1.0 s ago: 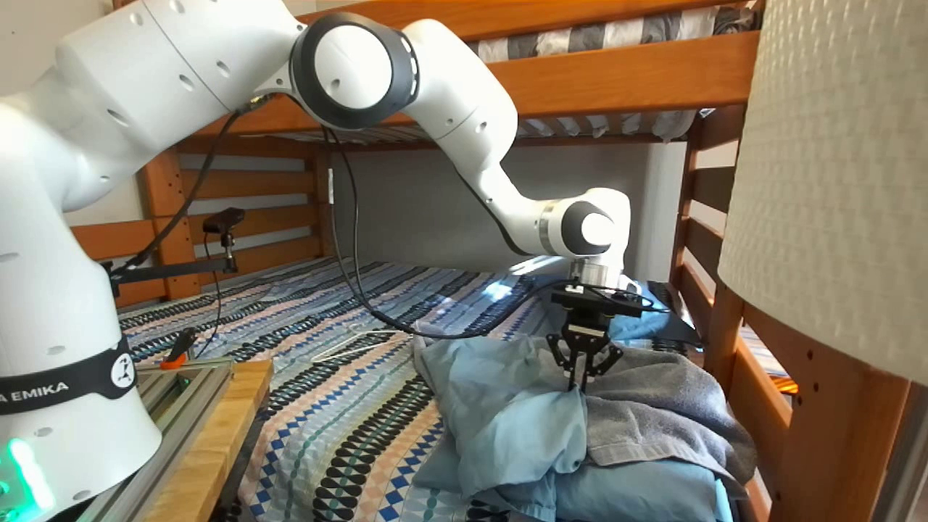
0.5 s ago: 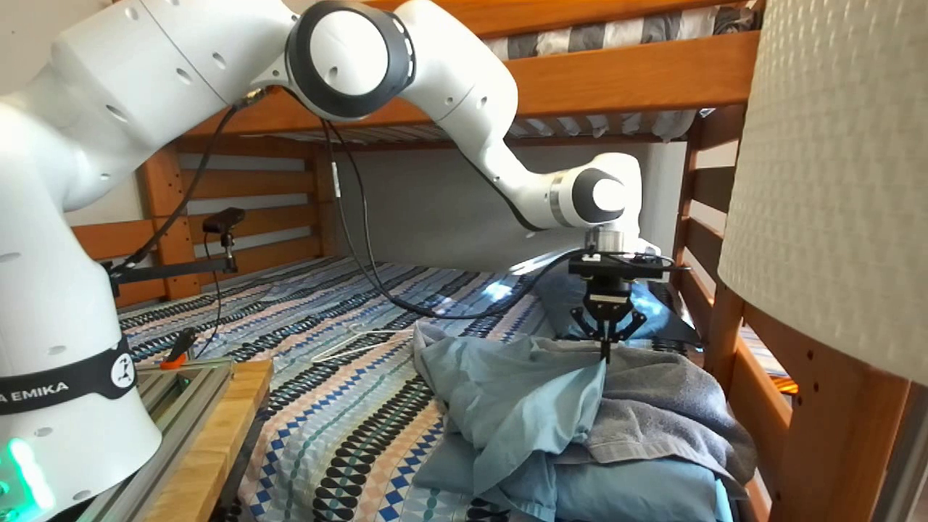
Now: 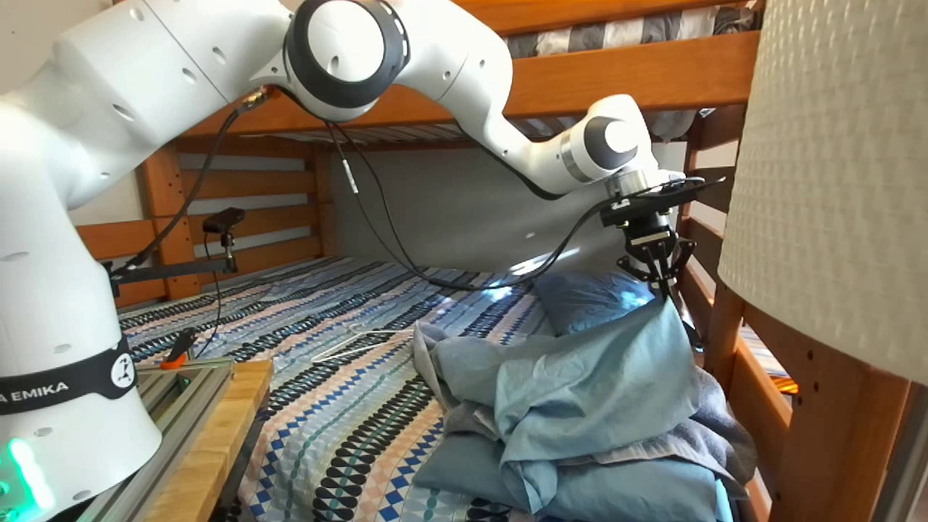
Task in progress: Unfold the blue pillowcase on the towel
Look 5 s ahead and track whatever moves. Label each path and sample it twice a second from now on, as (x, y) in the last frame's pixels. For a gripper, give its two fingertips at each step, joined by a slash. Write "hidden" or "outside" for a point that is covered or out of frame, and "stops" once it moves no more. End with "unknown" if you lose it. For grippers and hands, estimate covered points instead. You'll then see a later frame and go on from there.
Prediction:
gripper: (671, 300)/(670, 300) (680, 330)/(666, 332) (667, 322)/(627, 326) (618, 305)/(578, 310) (593, 304)/(557, 308) (581, 311)/(547, 315) (564, 334)/(533, 339) (569, 347)/(539, 354) (565, 356)/(550, 359) (560, 361)/(560, 362) (565, 367)/(558, 368)

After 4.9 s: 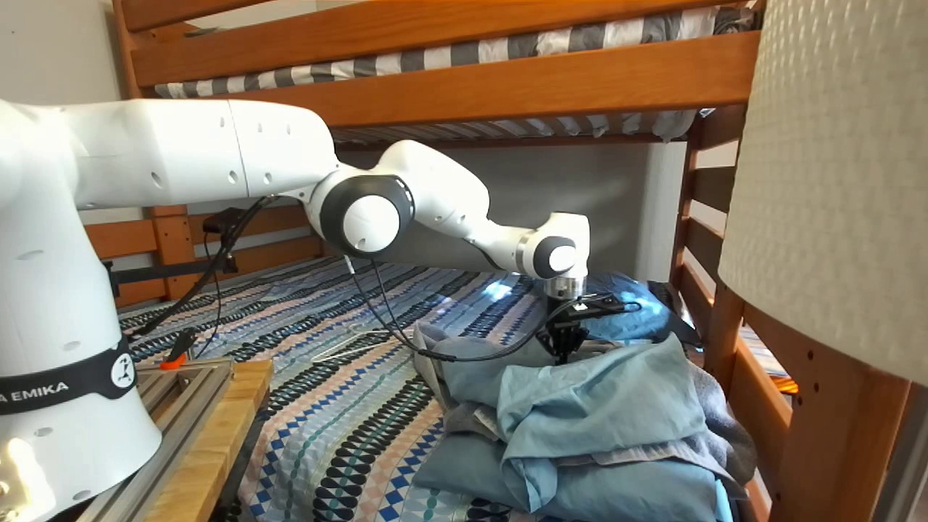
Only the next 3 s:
gripper: (563, 368)/(561, 368) (569, 364)/(549, 368) (572, 370)/(540, 374) (561, 382)/(545, 383) (554, 382)/(553, 382) (564, 380)/(544, 380) (601, 337)/(562, 338)

